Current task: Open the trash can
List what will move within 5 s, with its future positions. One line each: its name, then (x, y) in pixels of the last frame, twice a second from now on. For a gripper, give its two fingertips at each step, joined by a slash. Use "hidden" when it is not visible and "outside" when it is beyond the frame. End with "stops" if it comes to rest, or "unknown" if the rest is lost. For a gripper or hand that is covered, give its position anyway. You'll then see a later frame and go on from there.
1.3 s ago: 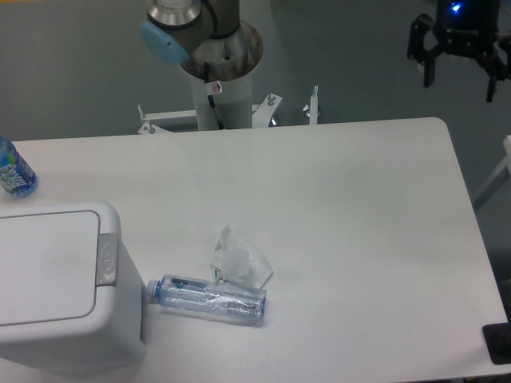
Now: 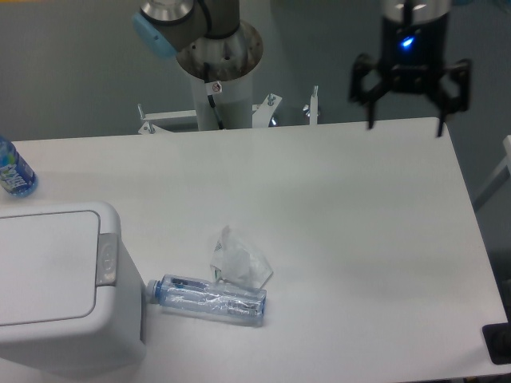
gripper: (440, 131)/(376, 125) (335, 187)/(270, 188) (250, 217)/(187, 216) (209, 242)/(146, 236) (186, 256)/(122, 249) (179, 259)/(114, 252) (175, 263)/(112, 255) (173, 264)/(109, 256) (174, 266)/(111, 259) stops

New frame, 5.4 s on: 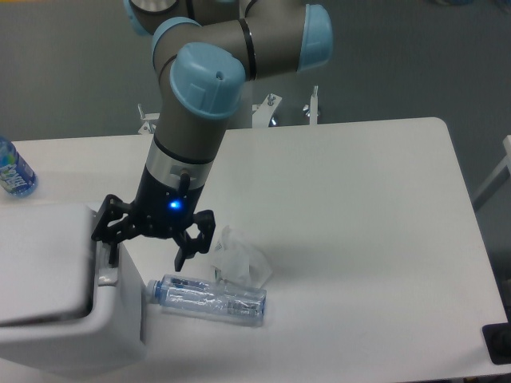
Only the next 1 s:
gripper: (175, 267)/(113, 260) (175, 268)/(113, 262) (200, 265)/(132, 256)

